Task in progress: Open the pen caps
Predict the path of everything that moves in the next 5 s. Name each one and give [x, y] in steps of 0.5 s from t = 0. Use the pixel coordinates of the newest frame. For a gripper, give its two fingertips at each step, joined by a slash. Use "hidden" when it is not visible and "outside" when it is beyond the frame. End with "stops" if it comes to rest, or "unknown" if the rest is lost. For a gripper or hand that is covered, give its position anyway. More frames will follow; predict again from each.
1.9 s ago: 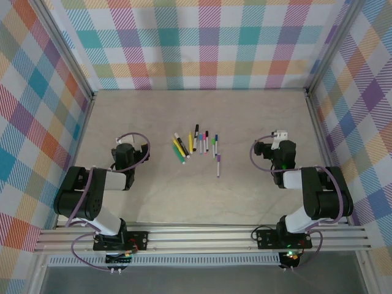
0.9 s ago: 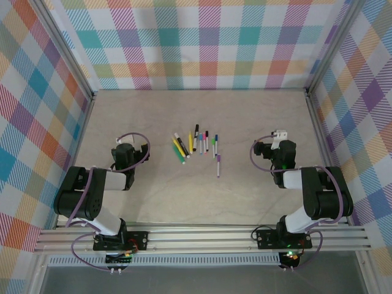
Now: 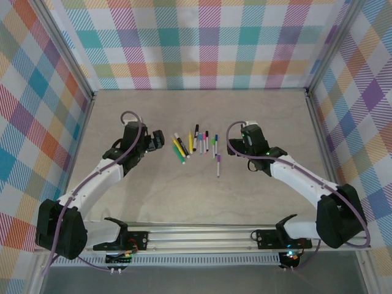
robot's left gripper: [137, 140]/[158, 135] [156, 154]/[172, 151] [168, 157]/[180, 155] [174, 157]/[184, 156] [175, 159]/[183, 158] [170, 162]/[177, 161] [172, 158]/[178, 158] [171, 158]/[177, 158] [170, 160]/[173, 160] [166, 155]/[168, 154] [181, 156]/[182, 156]
robot's right gripper: [233, 143]/[253, 142] [230, 156]/[246, 156] [230, 161]/[245, 161] [229, 161]/[244, 161] [228, 160]/[244, 160] [228, 160]/[243, 160] [227, 160]/[243, 160] [227, 160]/[242, 160] [225, 159]/[240, 159] [214, 151]/[229, 152] [200, 139]/[210, 141]

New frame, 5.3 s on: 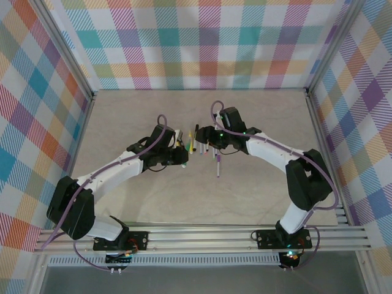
green marker: [187, 152] [191, 151] [192, 152] [192, 153] [194, 153] [156, 141] hidden hidden [129, 135] stops
robot's left gripper: [185, 157]/[187, 157] [190, 157]/[191, 157] [191, 158]/[192, 158] [190, 160]/[195, 160] [194, 162]/[195, 162] [160, 146]/[162, 146] [132, 137]/[134, 137] [125, 141]/[127, 140] [127, 141]/[131, 140] [127, 138]/[134, 135] [145, 126]/[154, 123]
robot's right gripper: [196, 138]/[204, 141] [192, 138]/[199, 142] [193, 142]/[195, 143] [193, 140]/[193, 141] [198, 138]/[198, 138] [241, 112]/[242, 113] [272, 128]/[273, 129] [272, 135]/[273, 135] [269, 138]/[274, 139] [267, 135]/[275, 139] [251, 129]/[260, 131]

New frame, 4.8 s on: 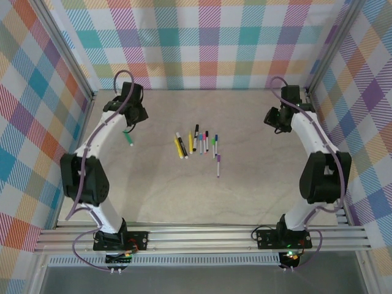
yellow marker: [178, 147] [178, 147] hidden hidden hidden hidden [181, 141] [191, 146] [194, 149] stops
robot's left gripper: [132, 118]/[140, 115] [158, 150]/[167, 148] [169, 156]/[177, 154] [174, 154]/[182, 152] [174, 154]/[180, 153] [173, 154]/[174, 154] [182, 150]/[182, 150] [190, 157]/[190, 157] [193, 158]/[193, 158] [190, 160]/[195, 160] [194, 161]/[195, 161]
robot's right gripper: [268, 121]/[277, 125] [239, 153]/[248, 154] [236, 153]/[245, 154] [235, 152]/[244, 153] [234, 151]/[243, 152] [229, 151]/[237, 152] [212, 148]/[220, 151] [199, 142]/[205, 147] [194, 138]/[196, 140] stops

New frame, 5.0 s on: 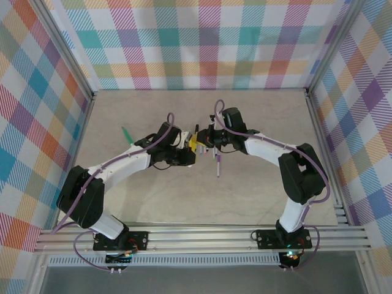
yellow marker: [194, 150] [186, 167] hidden [137, 134] stops
robot's left gripper: [194, 161]/[195, 161] [182, 172]/[183, 172] [148, 143]/[150, 143] [137, 140]/[139, 140] [135, 140]/[139, 139] [136, 139]/[141, 138] [143, 132]/[148, 131] [168, 144]/[178, 142] [180, 145]/[188, 142] [180, 146]/[187, 145] [180, 147]/[187, 146]
robot's right gripper: [195, 139]/[196, 139] [216, 113]/[217, 114] [240, 130]/[240, 130] [248, 136]/[248, 136] [258, 141]/[258, 141] [262, 142]/[265, 143] [262, 141]/[267, 144] [240, 145]/[250, 149] [240, 146]/[249, 150] stops

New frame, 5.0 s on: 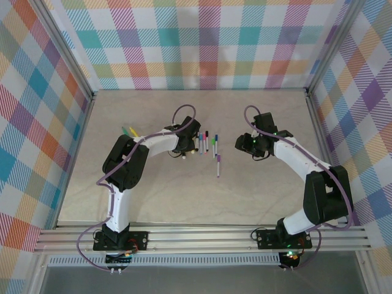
black marker with white ends: [184, 145] [183, 146] [186, 149] [196, 150] [200, 151] [201, 151] [201, 151] [201, 151] [182, 156] [165, 146] [149, 136]
robot's left gripper: [180, 147]/[187, 146] [182, 147]/[182, 147] [184, 151]/[184, 151] [198, 154]/[198, 154] [201, 153]/[201, 153] [201, 153]/[203, 153] [201, 154]/[204, 154] [204, 157]/[205, 157] [184, 160]/[186, 160] [156, 142]/[158, 142] [144, 137]/[146, 136]
robot's right gripper: [238, 146]/[246, 149] [236, 145]/[244, 149] [226, 143]/[234, 147] [211, 137]/[217, 142] [200, 137]/[206, 142] [201, 139]/[202, 140] [200, 139]/[201, 140] [201, 138]/[203, 139] [229, 110]/[230, 111] [245, 128]/[247, 128] [251, 137]/[253, 138]

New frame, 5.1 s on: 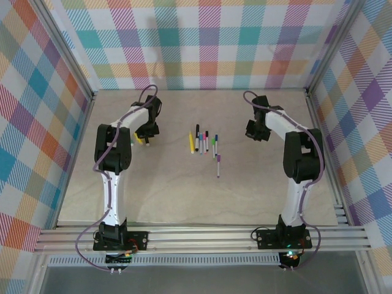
yellow marker: [191, 142] [191, 142] [191, 142] [191, 142] [191, 142] [191, 142] [190, 142] [191, 143] [196, 147] [251, 174] [260, 184]
white pen with purple cap: [219, 166] [219, 166] [219, 166] [219, 166] [219, 166] [219, 166] [219, 166] [219, 166] [219, 166] [228, 168] [228, 168]
robot's left gripper: [143, 137]/[146, 137] [142, 135]/[146, 135] [142, 132]/[147, 131] [157, 130]/[164, 128] [182, 139]/[189, 138] [184, 140]/[191, 139] [184, 142]/[191, 141] [185, 143]/[185, 143] [194, 146]/[194, 146] [201, 150]/[202, 150] [205, 156]/[209, 158]
robot's right gripper: [253, 137]/[255, 138] [255, 140]/[258, 141] [256, 142]/[262, 144] [255, 135]/[261, 137] [241, 142]/[249, 145] [240, 141]/[247, 144] [239, 142]/[246, 145] [236, 141]/[242, 144] [220, 136]/[227, 141] [207, 138]/[214, 143] [222, 138]/[230, 142]

